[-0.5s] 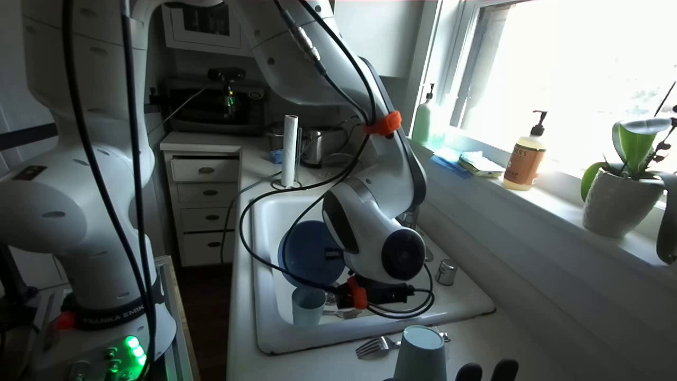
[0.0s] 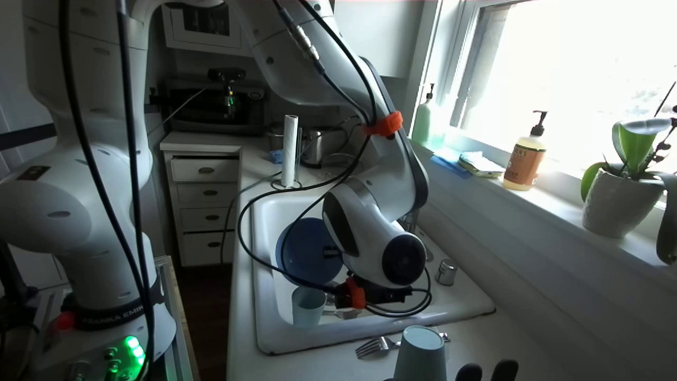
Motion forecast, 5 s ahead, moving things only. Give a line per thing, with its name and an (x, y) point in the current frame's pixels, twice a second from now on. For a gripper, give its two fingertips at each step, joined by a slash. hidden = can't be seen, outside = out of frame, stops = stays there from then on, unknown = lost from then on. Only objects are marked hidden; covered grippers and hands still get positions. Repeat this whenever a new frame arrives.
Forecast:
dark blue bowl: (310, 252) (310, 249) (309, 247) (309, 244) (310, 244) (315, 250) (321, 260) (325, 270) (329, 275) (336, 274) (353, 276)
gripper: (340, 251)/(338, 251) (339, 247)/(337, 247) (340, 244)/(338, 244) (340, 242)/(338, 242) (340, 242)/(338, 242) (345, 243)/(343, 244) (351, 253)/(350, 253) (356, 267)/(354, 268) (359, 267)/(357, 268) (366, 266)/(364, 266) (384, 268)/(382, 269)

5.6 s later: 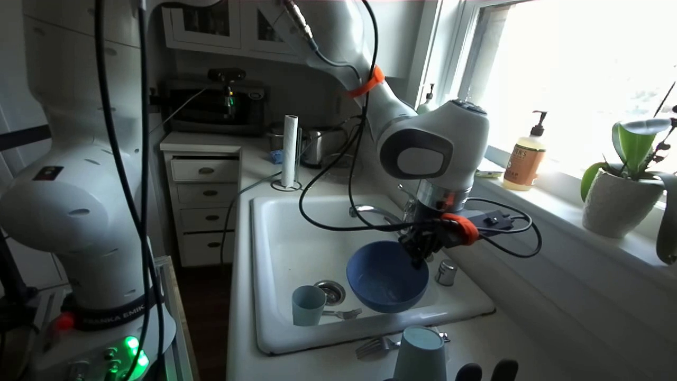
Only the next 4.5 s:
dark blue bowl: (387, 276) (407, 285) (426, 294) (454, 314) (484, 335) (491, 342) (495, 347) stops
gripper: (417, 266)/(415, 267) (422, 267)/(421, 268) (459, 284)/(457, 285) (491, 315)/(488, 315) (525, 335)/(523, 334) (533, 354)/(531, 353) (544, 348)/(520, 344) (564, 326)/(512, 313) (573, 311)/(514, 289) (551, 299)/(495, 272)

